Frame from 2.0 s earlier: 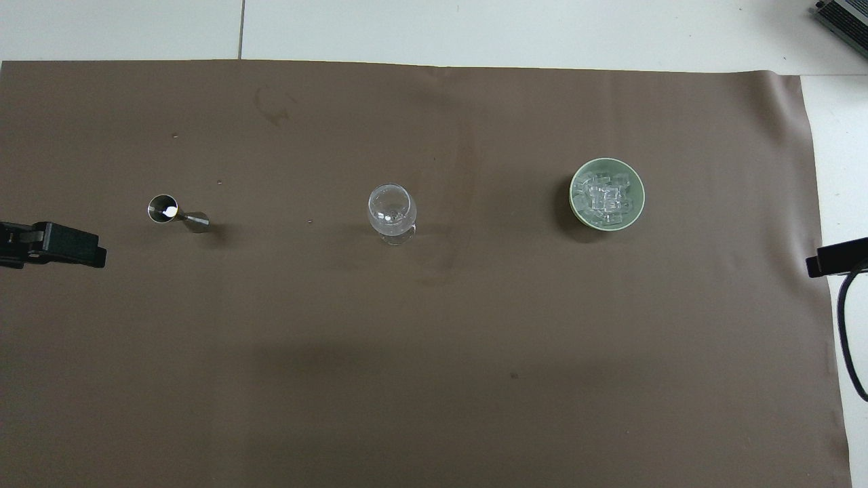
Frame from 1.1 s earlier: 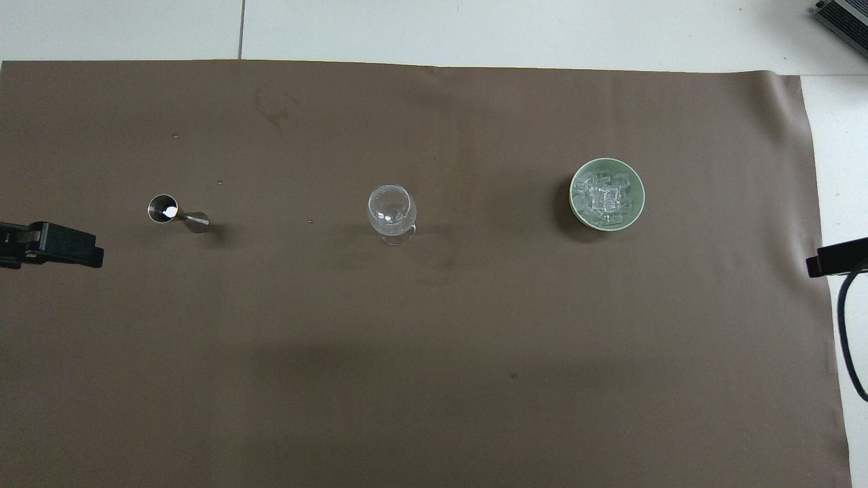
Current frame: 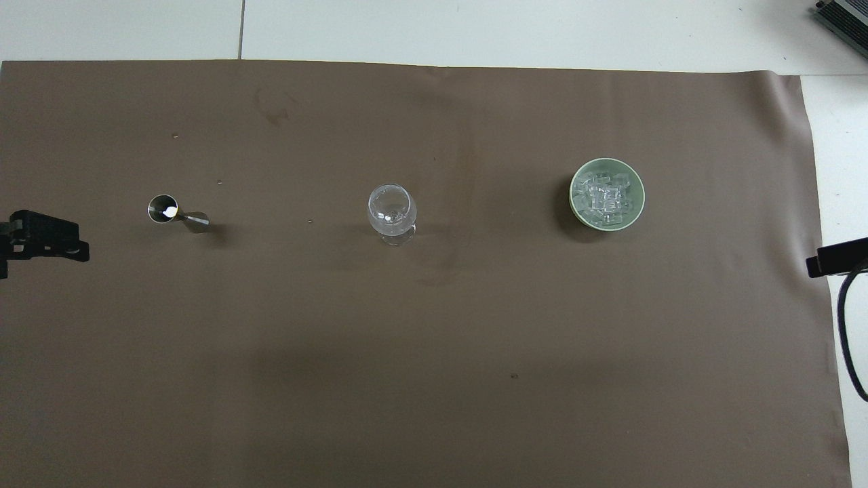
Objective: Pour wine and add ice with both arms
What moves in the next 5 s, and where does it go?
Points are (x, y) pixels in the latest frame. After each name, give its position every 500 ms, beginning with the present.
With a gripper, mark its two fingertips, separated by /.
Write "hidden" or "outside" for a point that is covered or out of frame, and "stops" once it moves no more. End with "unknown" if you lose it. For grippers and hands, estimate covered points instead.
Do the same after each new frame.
robot's left gripper: (81, 252)/(5, 268) (64, 242)/(7, 286) (55, 209)/(33, 270) (48, 202)/(52, 258) (66, 200)/(80, 249) (81, 208)/(99, 252) (121, 222)/(140, 265) (138, 215)/(162, 255) (155, 203)/(180, 241) (166, 197)/(193, 235) (171, 196)/(198, 233)

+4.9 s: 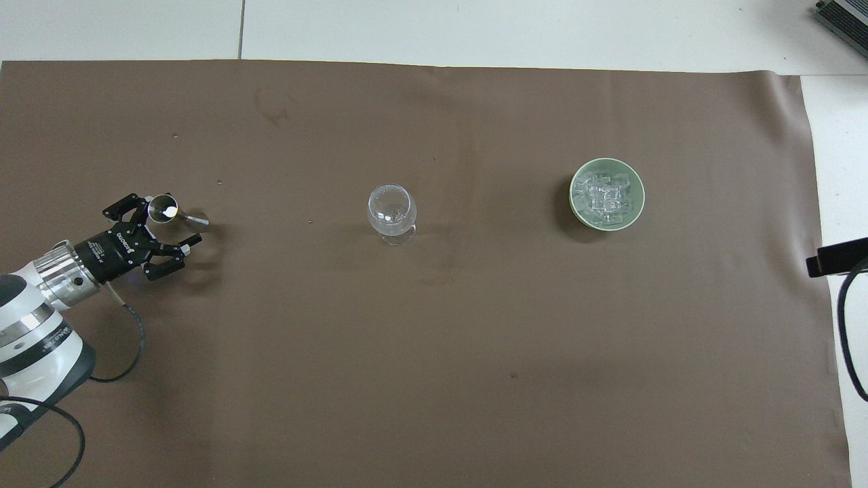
metal jigger: (179, 214) (179, 214) (179, 214) (179, 214) (179, 214) (179, 214) (182, 214) (186, 209) (225, 193) (268, 186) (306, 190)
robot's left gripper: (172, 196)/(199, 233) (174, 197)/(198, 230) (176, 199)/(197, 227) (182, 203)/(196, 221) (187, 207)/(194, 215) (187, 207)/(194, 215) (190, 201)/(197, 210) (210, 183)/(216, 193) (240, 178)/(246, 189) (277, 177)/(283, 188) (316, 183)/(322, 194)

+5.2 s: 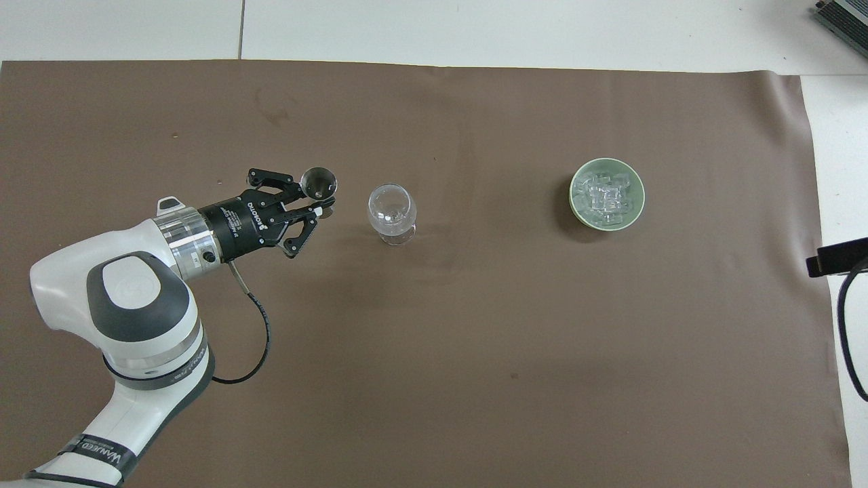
metal jigger: (320, 194) (331, 195) (334, 192) (340, 193) (345, 195) (350, 198) stops
robot's left gripper: (324, 185)/(330, 196) (335, 186)/(341, 198) (337, 181)/(344, 193) (344, 181)/(351, 193) (347, 182)/(353, 194) (352, 184)/(358, 196) stops

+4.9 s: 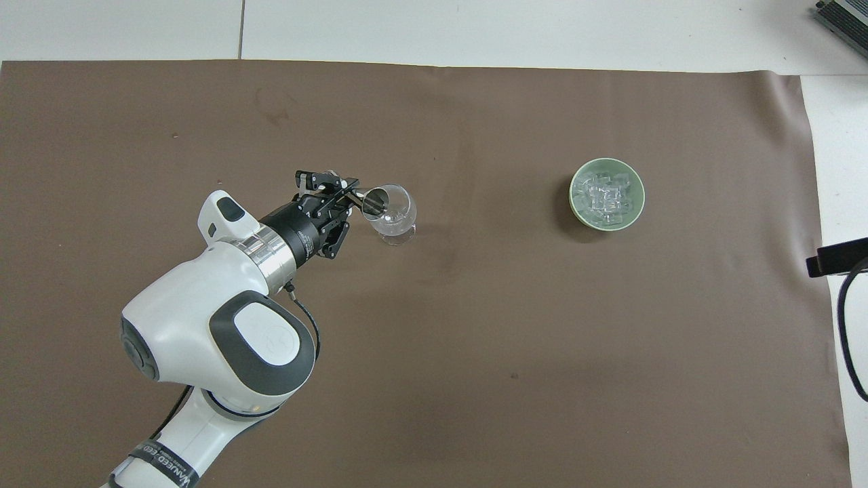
metal jigger: (355, 195) (355, 194) (361, 195) (359, 191) (357, 187) (351, 183) stops
robot's left gripper: (354, 179)/(356, 191) (354, 179)/(356, 191) (360, 181)/(361, 193) (359, 175)/(359, 187) (355, 170)/(355, 182) (352, 169)/(352, 180) (351, 167)/(351, 178) stops
robot's right gripper: outside/(815, 267) outside/(815, 267) outside/(815, 267) outside/(815, 265) outside/(819, 247) outside/(818, 241) outside/(801, 235) (796, 225)/(726, 223) (700, 197)/(645, 194) (663, 194)/(612, 191) (661, 196)/(610, 192)

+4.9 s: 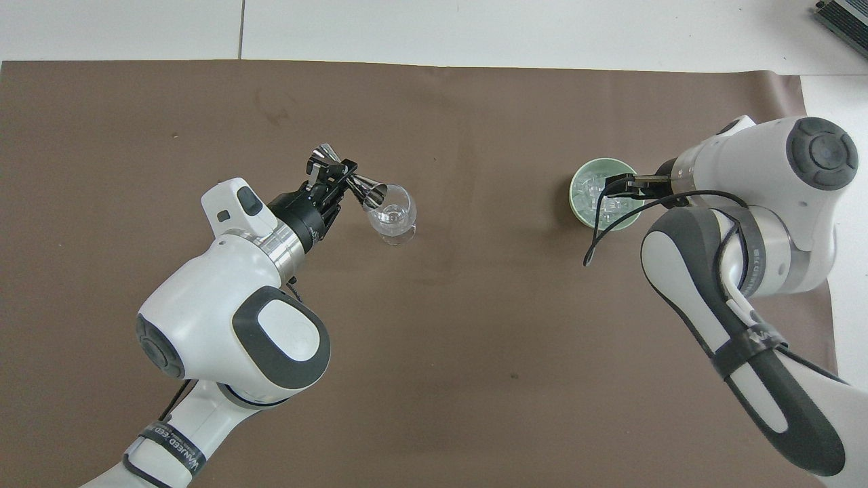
robot's right gripper: (661, 195)/(610, 192) (650, 194)/(601, 191) (636, 193)/(589, 190) (632, 195)/(594, 192) (630, 196)/(596, 194) (626, 198)/(597, 196) (620, 198)/(601, 197) (617, 197)/(606, 197) (617, 196)/(605, 195) (620, 188)/(608, 188) (625, 180)/(613, 180)

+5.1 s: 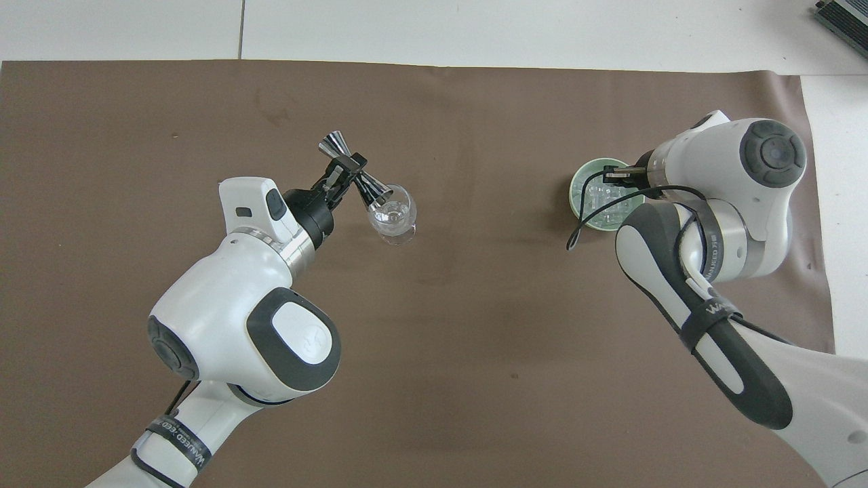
metal jigger: (354, 168) (352, 167) (336, 160) (318, 164) (285, 169) (235, 169) (182, 161) (174, 163) (175, 172) (175, 189) (177, 198)
robot's left gripper: (360, 156)/(355, 165) (358, 155)/(353, 163) (341, 143)/(338, 153) (322, 147)/(323, 160) (279, 155)/(283, 169) (205, 160)/(210, 174) (182, 150)/(189, 160) (183, 160)/(190, 169) (180, 173)/(187, 180) (181, 184)/(188, 191) (183, 192)/(190, 199)
robot's right gripper: (626, 180)/(614, 179) (644, 162)/(631, 161) (637, 160)/(625, 158) (603, 153)/(591, 149) (528, 168)/(517, 162) (466, 166)/(454, 159) (418, 192)/(404, 185) (400, 183)/(386, 175) (402, 196)/(388, 189) (403, 202)/(391, 196) (403, 204)/(390, 197)

